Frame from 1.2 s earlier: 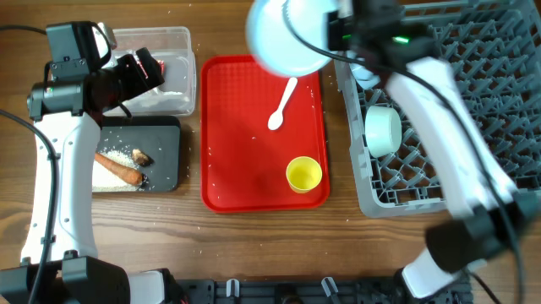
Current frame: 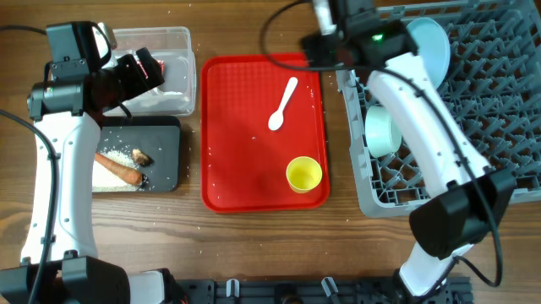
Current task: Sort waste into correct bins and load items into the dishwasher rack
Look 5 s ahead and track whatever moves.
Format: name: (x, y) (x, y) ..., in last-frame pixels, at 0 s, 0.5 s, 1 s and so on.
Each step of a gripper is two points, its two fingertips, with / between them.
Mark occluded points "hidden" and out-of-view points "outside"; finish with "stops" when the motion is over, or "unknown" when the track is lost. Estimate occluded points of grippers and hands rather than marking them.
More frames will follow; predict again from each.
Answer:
white plastic spoon: (282, 105) (285, 105) (329, 90) (408, 94) (438, 134) (438, 134) (438, 134) (438, 134) (438, 134) (438, 134) hidden
yellow cup: (303, 174) (303, 174) (303, 174) (303, 174) (303, 174) (303, 174) (300, 171) (295, 166) (289, 89) (336, 76) (390, 105)
robot's left gripper: (120, 86)/(160, 67) (120, 86)/(160, 67) (120, 86)/(160, 67) (120, 86)/(160, 67) (120, 86)/(160, 67) (121, 85)/(160, 66) (279, 146)/(311, 155) (285, 163)/(285, 163) (272, 73)/(272, 73) (283, 77)/(281, 78) (216, 69)/(253, 71)
robot's right gripper: (305, 49)/(347, 28) (275, 102)/(294, 103) (292, 111)/(294, 111) (455, 87)/(458, 88) (410, 95)/(435, 104) (364, 97)/(390, 100) (427, 84)/(459, 95) (425, 84)/(457, 96) (303, 82)/(315, 56) (298, 82)/(302, 66) (430, 147)/(461, 159)

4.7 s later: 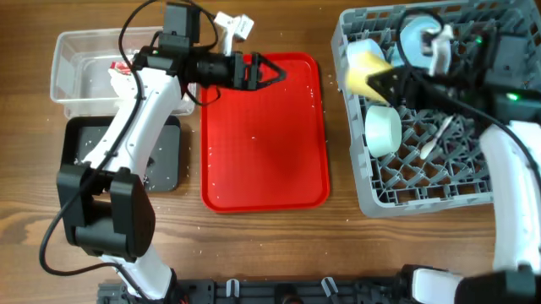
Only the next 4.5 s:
yellow cup: (369, 75) (405, 125) (427, 154) stops
robot's left gripper: (263, 74)/(284, 75) (214, 69)/(252, 71) (214, 69)/(252, 71) (214, 69)/(252, 71) (214, 69)/(252, 71) (213, 69)/(251, 71) (138, 84)/(189, 85) (127, 150)/(175, 149) (139, 162)/(183, 160) (138, 162)/(182, 160)
robot's right gripper: (372, 84)/(390, 86) (422, 136)/(450, 147) (383, 139)/(430, 148) (367, 78)/(420, 59) (364, 163)/(408, 152) stops

